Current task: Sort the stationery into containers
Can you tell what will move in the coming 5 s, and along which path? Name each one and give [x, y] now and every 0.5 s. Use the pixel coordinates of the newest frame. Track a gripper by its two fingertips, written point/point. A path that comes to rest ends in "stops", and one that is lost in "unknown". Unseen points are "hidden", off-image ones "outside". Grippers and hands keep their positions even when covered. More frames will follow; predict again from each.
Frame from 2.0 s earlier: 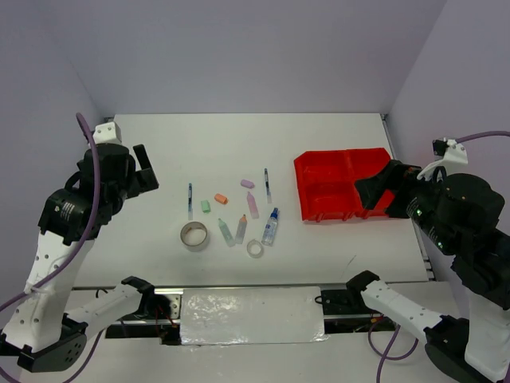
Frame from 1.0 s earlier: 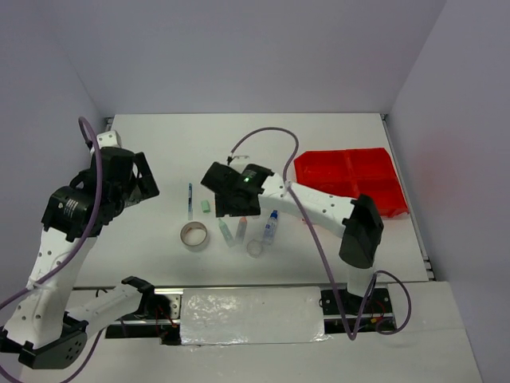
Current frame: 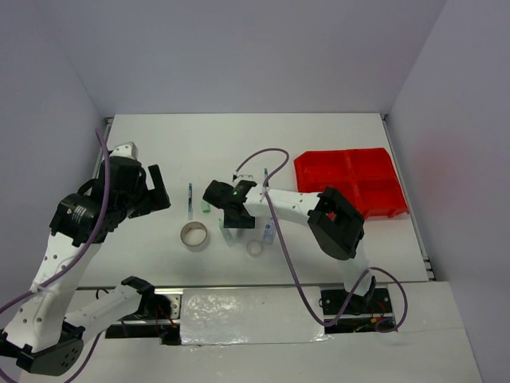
orange highlighter body: [241, 230] [241, 230] [244, 228] [277, 208] [305, 197] [306, 211] [302, 214] [297, 214] [292, 214] [273, 213] [266, 200]
orange highlighter cap: hidden hidden hidden hidden [221, 199] [221, 199] [221, 199] [220, 199] [220, 199] [243, 153] [252, 127]
robot's left gripper: [135, 205]/[168, 196] [139, 204]/[172, 197] [141, 204]/[174, 197] [173, 192]/[201, 179] [210, 200]/[228, 185] [219, 204]/[233, 191] [216, 206]/[228, 194] [213, 206]/[223, 196] [215, 201]/[221, 196] [243, 158]/[250, 153] [256, 122]/[257, 120]
robot's right gripper: [235, 225]/[248, 225] [235, 231]/[248, 231] [240, 229]/[247, 229] [266, 173]/[274, 174] [301, 201]/[309, 201] [300, 215]/[308, 213] [298, 218]/[305, 216] [292, 220]/[299, 218] [288, 219]/[295, 217] [272, 219]/[278, 216] [260, 203]/[261, 199]

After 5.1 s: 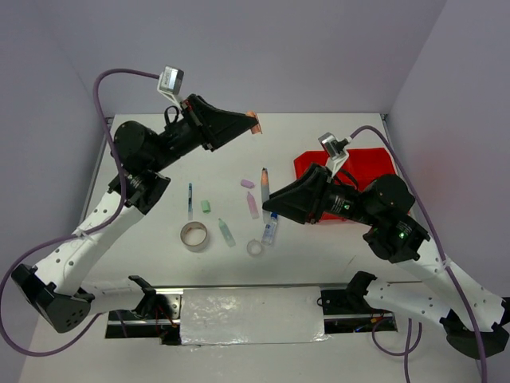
orange highlighter body: [265, 196] [265, 197] [260, 199] [260, 199] [260, 199] [258, 197] [254, 190] [253, 181] [250, 182] [246, 181] [245, 178]
orange highlighter cap: [253, 122] [255, 143] [257, 154] [258, 163] [257, 167] [256, 171] [255, 166] [253, 159] [250, 159] [244, 157] [243, 156]
robot's left gripper: [256, 118]/[255, 118] [258, 138]/[256, 141] [261, 149]/[260, 151] [262, 159]/[262, 161] [261, 163]/[260, 165] [260, 167]/[259, 170] [260, 162]/[259, 166] [263, 173]/[262, 177] [262, 174]/[261, 180] [255, 171]/[254, 178] [253, 164]/[254, 170]
robot's right gripper: [262, 201]/[261, 198] [261, 202]/[261, 198] [257, 205]/[257, 201] [257, 205]/[257, 200] [256, 205]/[257, 200] [256, 202]/[257, 198] [249, 196]/[250, 191] [248, 190]/[250, 183] [246, 202]/[247, 186] [238, 191]/[240, 176] [235, 182]/[236, 177]

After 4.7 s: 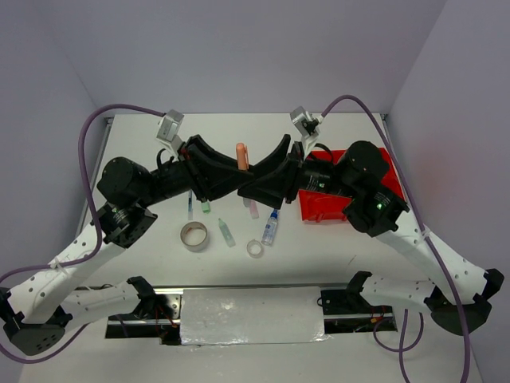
orange highlighter body: [245, 180] [246, 178] [249, 177] [251, 182] [251, 191] [248, 190] [242, 176] [241, 171] [260, 179] [300, 178] [336, 188]
orange highlighter cap: [242, 156] [244, 155] [247, 156] [249, 163] [247, 174] [243, 174] [236, 160] [232, 156] [252, 165] [282, 156] hidden
robot's left gripper: [254, 168]/[254, 175] [253, 163]/[254, 170] [253, 160]/[258, 177] [246, 152]/[256, 169] [245, 142]/[254, 160] [257, 157]/[260, 164] [250, 143]/[252, 149] [226, 132]/[229, 137] [250, 123]/[278, 124] [202, 116]/[231, 105] [181, 187]/[211, 182]
robot's right gripper: [236, 188]/[238, 174] [235, 182]/[237, 175] [239, 186]/[240, 178] [243, 191]/[244, 183] [243, 203]/[243, 195] [241, 203]/[242, 196] [236, 185]/[236, 179] [234, 147]/[234, 139] [243, 191]/[245, 187] [297, 168]/[303, 169] [340, 185]/[343, 189]

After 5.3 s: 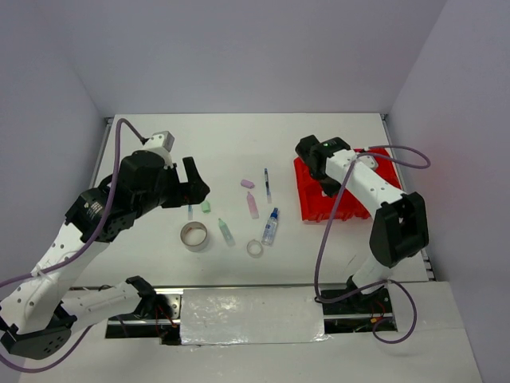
orange highlighter body: [335, 190] [331, 200] [327, 203] hidden [327, 203] hidden hidden hidden hidden hidden hidden
green highlighter body: [226, 232] [226, 232] [226, 232] [226, 232] [226, 232] [225, 219] [250, 209] [279, 206] [276, 207] [269, 204] [261, 202]
green highlighter cap: [206, 207] [206, 207] [206, 207] [206, 207] hidden [206, 207] [206, 207] [206, 207] [206, 207] [206, 207] [212, 187]
robot's left gripper: [179, 191]/[209, 188] [180, 194]/[210, 193] [178, 193]/[209, 188] [133, 194]/[162, 177] [135, 201]/[165, 186] [141, 204]/[170, 190] [183, 198]/[206, 191] [197, 204]/[213, 200] [199, 206]/[213, 203] [200, 208]/[210, 206] [211, 199]/[219, 196]
robot's right gripper: [337, 188]/[340, 192] [334, 184]/[344, 203] [269, 169]/[296, 177] [223, 231]/[245, 222] [223, 237]/[234, 232] [226, 233]/[232, 230] [260, 186]/[267, 184] [278, 211]/[285, 208] [275, 213]/[282, 211] [268, 210]/[275, 207] [257, 210]/[263, 207]

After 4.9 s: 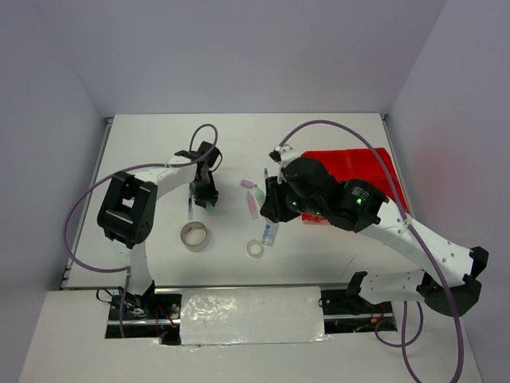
green highlighter body: [264, 204] [250, 192] [253, 179] [255, 179] [254, 179] [254, 172] [251, 165] [250, 163] [250, 162] [248, 161] [245, 160]
green highlighter cap: [209, 206] [228, 96] [247, 112] [246, 133] [249, 141] [250, 145] [247, 142] [245, 140] [245, 139] [244, 139] [240, 138]
robot's left gripper: [206, 206]/[214, 204] [231, 95]/[233, 95] [252, 108]/[249, 110] [250, 130]/[244, 135] [254, 139]/[249, 143] [256, 143]/[251, 148] [260, 153]/[256, 164] [259, 158]/[257, 165] [259, 154]/[257, 161] [257, 156]/[255, 164] [256, 152]/[254, 161]
robot's right gripper: [261, 210]/[268, 207] [246, 198]/[250, 195] [246, 186]/[249, 182] [251, 184]/[254, 179] [250, 186]/[253, 180] [250, 177]/[254, 172] [246, 171]/[249, 165] [245, 176]/[248, 170] [232, 192]/[237, 174] [228, 180]/[233, 165] [231, 175]/[234, 167]

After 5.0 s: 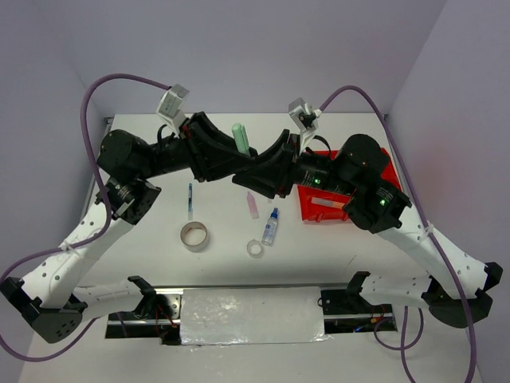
green highlighter body: [245, 160] [248, 166] [251, 165] [248, 162] [243, 160] [259, 173] hidden hidden hidden [328, 204] hidden
green highlighter cap: [240, 138] [242, 148] [246, 148] [242, 146] [236, 144] [254, 157] hidden hidden hidden [338, 198] hidden
robot's left gripper: [256, 153]/[254, 160] [252, 124]/[254, 145] [256, 129]/[256, 134] [243, 116]/[244, 120] [218, 108]/[221, 110] [226, 101]/[256, 93] [203, 166]/[233, 156] [193, 186]/[223, 179] [188, 193]/[218, 187] [191, 194]/[222, 190] [168, 191]/[197, 177]
robot's right gripper: [231, 174]/[234, 167] [234, 179]/[235, 172] [239, 181]/[240, 174] [229, 162]/[231, 157] [218, 152]/[219, 146] [251, 186]/[255, 183] [333, 184]/[338, 191] [338, 190]/[341, 197] [327, 192]/[330, 200] [311, 171]/[324, 189] [244, 194]/[268, 192]

